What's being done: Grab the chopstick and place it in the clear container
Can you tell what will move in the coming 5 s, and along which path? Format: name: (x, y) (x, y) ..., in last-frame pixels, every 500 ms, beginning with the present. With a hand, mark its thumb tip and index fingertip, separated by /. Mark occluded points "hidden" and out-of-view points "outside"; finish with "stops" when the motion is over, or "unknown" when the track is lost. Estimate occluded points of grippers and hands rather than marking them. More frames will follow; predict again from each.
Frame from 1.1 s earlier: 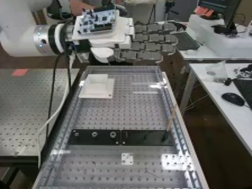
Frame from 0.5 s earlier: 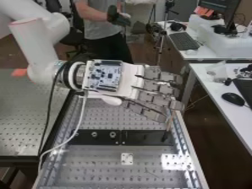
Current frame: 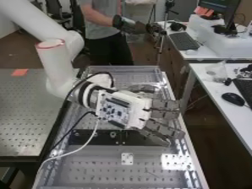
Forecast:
five-fingered robot hand: (155, 89)/(180, 105) (157, 92)/(180, 106) (159, 96)/(180, 107) (160, 100)/(180, 108) (162, 103)/(180, 109) (164, 107)/(180, 110) (166, 109)/(181, 112) (169, 110)/(183, 114) (169, 110)/(181, 113) (168, 110)/(177, 112) (167, 110)/(175, 112)
human hand, gloved on the left: (146, 26)/(151, 30) (145, 26)/(149, 31) (144, 27)/(147, 32) (143, 27)/(145, 33) (142, 28)/(143, 33) (141, 29)/(142, 34) (140, 29)/(140, 35) stops

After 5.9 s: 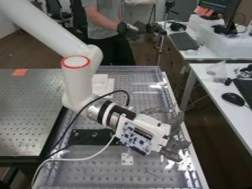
wooden chopstick: (171, 121) (170, 122) (169, 123) (173, 116) (180, 92) (174, 73) (165, 57) (157, 47) (150, 48) (144, 53) (144, 56)
five-fingered robot hand: (169, 110)/(181, 114) (166, 112)/(174, 114) (168, 113)/(174, 113) (172, 110)/(178, 110) (178, 85)/(184, 86) (172, 66)/(178, 67) (163, 50)/(169, 51) (156, 40)/(161, 41) (149, 41)/(154, 43) (144, 47)/(149, 49) (144, 51)/(149, 53)
human hand, gloved on the left: (139, 29)/(139, 36) (139, 29)/(139, 35) (140, 29)/(141, 35) (142, 26)/(144, 31) (140, 13)/(142, 19) (138, 8)/(140, 14) (136, 5)/(138, 10) (134, 3)/(135, 9) (131, 5)/(132, 11) (131, 7)/(132, 13) (133, 8)/(133, 15)

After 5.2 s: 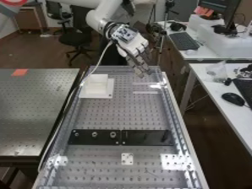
wooden chopstick: (144, 58) (144, 61) (144, 66) (144, 70) (143, 74) (142, 78) (143, 80) (144, 84) stops
five-fingered robot hand: (144, 52)/(149, 55) (145, 57)/(150, 59) (145, 61)/(149, 63) (144, 65)/(148, 67) (143, 69)/(147, 71) (143, 73)/(147, 75) (144, 74)/(150, 75) (147, 72)/(156, 73) (151, 59)/(166, 64) (153, 45)/(173, 52) (155, 31)/(178, 37)
human hand, gloved on the left: (133, 9)/(133, 15) (134, 10)/(133, 16) (133, 11)/(132, 18) (132, 13)/(131, 20) (132, 14)/(131, 21) (132, 15)/(131, 22) (133, 15)/(132, 22) (136, 13)/(136, 20) (136, 8)/(136, 15) (135, 3)/(135, 8) (133, 0)/(134, 3)

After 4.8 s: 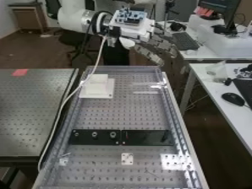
five-fingered robot hand: (152, 35)/(174, 41) (158, 26)/(183, 31) (167, 9)/(201, 10) (177, 6)/(219, 6) (182, 6)/(227, 6) (182, 5)/(227, 5) (180, 5)/(226, 4) stops

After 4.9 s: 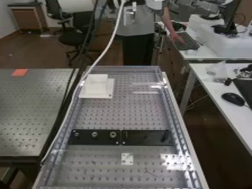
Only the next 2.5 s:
human hand, bare on the right: (174, 43)/(183, 43) (174, 43)/(183, 43) (172, 44)/(178, 44) (169, 44)/(173, 45) (161, 44)/(164, 47) (154, 44)/(155, 48)

